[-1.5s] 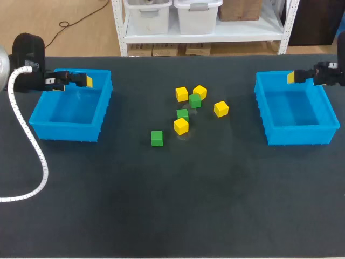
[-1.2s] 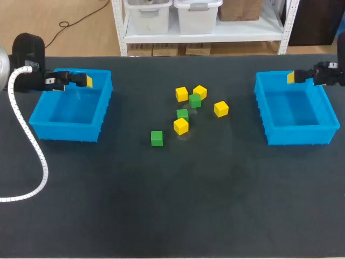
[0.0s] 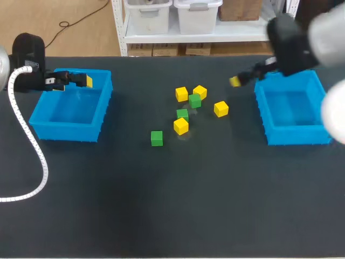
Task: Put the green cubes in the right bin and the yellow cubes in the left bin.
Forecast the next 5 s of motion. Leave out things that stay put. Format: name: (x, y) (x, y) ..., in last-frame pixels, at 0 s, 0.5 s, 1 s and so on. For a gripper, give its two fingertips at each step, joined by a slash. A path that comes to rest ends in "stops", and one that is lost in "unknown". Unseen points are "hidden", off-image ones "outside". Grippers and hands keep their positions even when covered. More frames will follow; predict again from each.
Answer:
green cube: (157, 139) (157, 139) (157, 139) (157, 139) (158, 139) (184, 112) (217, 79) (280, 64) (277, 97) (274, 112) hidden
robot's right gripper: (233, 83)/(255, 71) (192, 115)/(206, 93) (170, 137)/(181, 114) (159, 152)/(168, 127) (150, 154)/(159, 130) (153, 141)/(157, 132) (186, 84)/(192, 76) (271, 64)/(280, 59) (285, 77)/(300, 72) (236, 68)/(263, 54) (189, 96)/(212, 76)

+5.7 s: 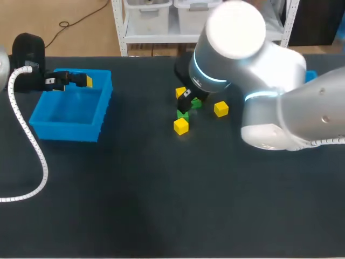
green cube: (195, 101) (195, 101) (195, 101) (195, 101) (195, 101) (195, 100) (202, 92) (234, 68) (275, 74) (288, 90) (284, 106)
yellow cube: (200, 93) (200, 93) (200, 93) (200, 93) (199, 92) (199, 92) hidden (193, 90) stops
robot's right gripper: (185, 109)/(206, 89) (184, 103)/(206, 84) (189, 101)/(212, 85) (186, 102)/(210, 87) (183, 106)/(208, 94) (187, 104)/(204, 99) (189, 93)/(198, 90) (233, 64)/(243, 62) (281, 71)/(292, 70) (279, 92)/(290, 90) (275, 72)/(300, 68)

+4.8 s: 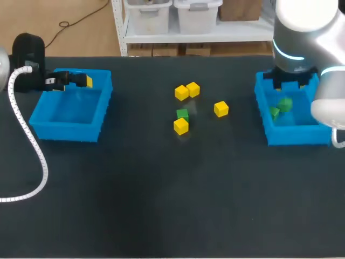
green cube: (183, 115) (183, 115) (183, 115) (183, 115) (183, 115) (183, 115) (183, 115) hidden hidden (206, 69) (256, 61)
robot's right gripper: (283, 88)/(299, 86) (244, 53)/(275, 42) (203, 69)/(226, 47) (185, 81)/(202, 56) (172, 93)/(198, 77) (172, 103)/(201, 96) (170, 118)/(199, 112) (167, 121)/(196, 114) (178, 118)/(188, 115) (189, 78)/(200, 77) (255, 60)/(265, 62)

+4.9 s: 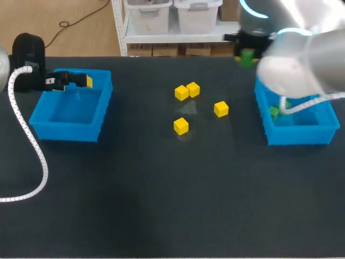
green cube: (247, 59) (291, 70) (287, 94) (289, 94) stops
yellow cube: (181, 126) (181, 126) (181, 126) (181, 126) (181, 126) (181, 126) (181, 126) (181, 126) (181, 126) (182, 126) (149, 98)
robot's left gripper: (64, 88)/(89, 85) (64, 88)/(89, 85) (64, 88)/(89, 85) (64, 88)/(89, 85) (70, 83)/(95, 82) (128, 74)/(152, 83) (158, 92)/(180, 102) (165, 107)/(186, 121) (169, 120)/(190, 135) (174, 127)/(185, 136) (148, 101)/(157, 105)
robot's right gripper: (243, 59)/(254, 60) (285, 71)/(296, 74) (282, 78)/(300, 84) (275, 78)/(304, 88) stops

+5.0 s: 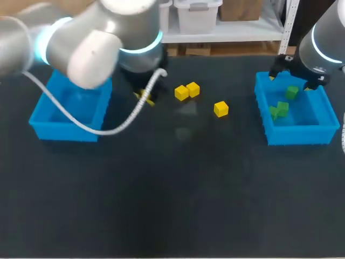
yellow cube: (146, 96) (101, 110) (78, 123) (78, 126) (78, 126) (78, 126) (78, 126) (78, 126) (78, 126) hidden hidden
yellow cube: (221, 109) (221, 109) (221, 109) (221, 109) (221, 109) (221, 109) (221, 109) (221, 109) (215, 102) (163, 77) (109, 88)
robot's left gripper: (143, 98)/(152, 103) (70, 93)/(81, 96) (61, 90)/(90, 94) (120, 80)/(149, 91) (176, 72)/(198, 88) (204, 88)/(224, 105) (212, 99)/(231, 116) (215, 106)/(227, 117) (214, 100)/(221, 106) (158, 72)/(166, 77) (86, 80)/(96, 83)

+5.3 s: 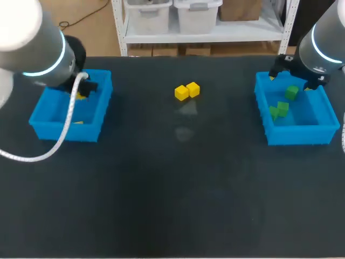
yellow cube: (80, 94) (73, 114) stops
robot's left gripper: (71, 91)/(83, 94) (84, 79)/(115, 88) (138, 73)/(162, 87) (170, 84)/(190, 100) (174, 94)/(194, 109) (174, 86)/(194, 102) (172, 86)/(193, 102) (167, 85)/(188, 102) (167, 87)/(188, 103) (173, 88)/(189, 100) (176, 85)/(183, 91)

